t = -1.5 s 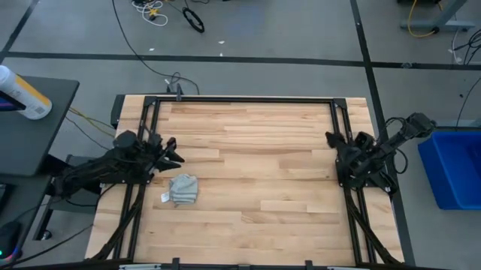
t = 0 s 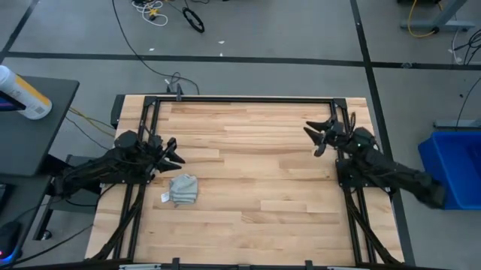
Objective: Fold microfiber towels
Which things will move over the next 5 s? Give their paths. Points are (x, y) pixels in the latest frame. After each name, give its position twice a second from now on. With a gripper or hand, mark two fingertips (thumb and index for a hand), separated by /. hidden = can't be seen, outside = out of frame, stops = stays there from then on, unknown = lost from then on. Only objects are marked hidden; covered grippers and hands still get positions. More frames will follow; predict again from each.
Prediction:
robot's left gripper: (185, 162)/(181, 167) (181, 165)/(177, 170) (186, 146)/(184, 151) (185, 158)/(182, 163) (186, 156)/(183, 161) (186, 157)/(183, 162) (186, 158)/(183, 163) (186, 158)/(183, 163) (185, 160)/(182, 165) (184, 164)/(180, 169) (186, 150)/(183, 154)
robot's right gripper: (303, 128)/(305, 123) (309, 129)/(311, 122) (297, 137)/(300, 129) (287, 136)/(293, 124) (304, 126)/(307, 112) (311, 136)/(309, 121) (308, 148)/(306, 134) (303, 164)/(302, 154) (305, 174)/(304, 169) (308, 176)/(307, 174) (308, 178)/(306, 171)

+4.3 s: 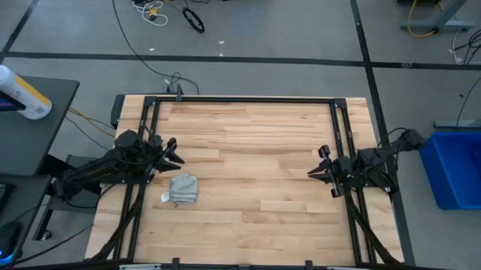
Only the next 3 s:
human hand: outside outside outside outside outside (1, 252)/(10, 247) (1, 240)/(14, 230)
robot's left gripper: (184, 163)/(181, 167) (183, 153)/(179, 158) (188, 150)/(186, 154) (189, 151)/(188, 155) (189, 156)/(187, 161) stops
robot's right gripper: (308, 176)/(307, 174) (308, 177)/(306, 172) (308, 180)/(305, 170) (309, 182)/(305, 169) (329, 170)/(321, 153) (367, 148)/(354, 130) (368, 145)/(357, 131)

